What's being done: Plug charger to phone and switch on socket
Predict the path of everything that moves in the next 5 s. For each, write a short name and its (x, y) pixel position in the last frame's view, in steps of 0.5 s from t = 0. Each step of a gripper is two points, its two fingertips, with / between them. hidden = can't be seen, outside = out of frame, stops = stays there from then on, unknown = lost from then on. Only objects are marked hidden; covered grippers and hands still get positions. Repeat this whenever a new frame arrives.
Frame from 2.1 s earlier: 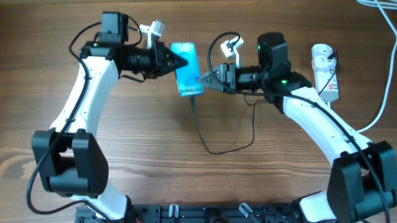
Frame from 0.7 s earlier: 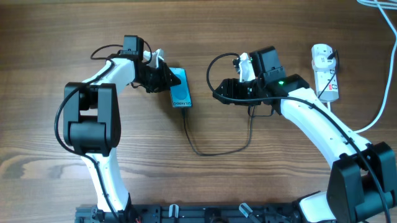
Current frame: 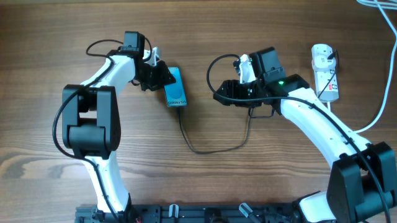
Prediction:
robot's left gripper: (168, 85)/(174, 82) (165, 84)/(174, 79) (132, 71)/(148, 65) (107, 55)/(140, 44) stops
robot's right gripper: (215, 97)/(230, 98) (215, 98)/(230, 99) (222, 96)/(237, 97) (335, 71)/(335, 71) (375, 74)/(375, 74) (355, 68)/(355, 68) (340, 73)/(340, 73) (337, 69)/(337, 69) (336, 71)/(336, 71) stops

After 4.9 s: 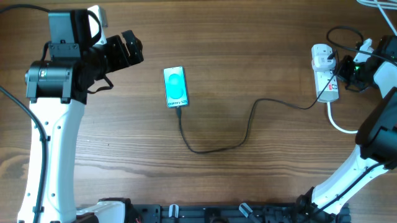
robot's right gripper: (334, 72)/(334, 72) (332, 72)/(332, 72) (338, 76)/(338, 76) (362, 43)/(362, 44) (269, 74)/(272, 74) (249, 77)/(282, 76) (254, 65)/(288, 59) (285, 99)/(323, 93) (278, 114)/(312, 109) stops

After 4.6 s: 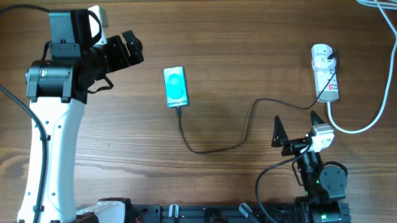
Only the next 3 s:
robot's left gripper: (108, 56)/(140, 45) (108, 56)/(140, 46) (94, 84)/(128, 76) (101, 106)/(133, 105) (110, 115)/(139, 115) (110, 119)/(139, 117) (110, 119)/(139, 117)

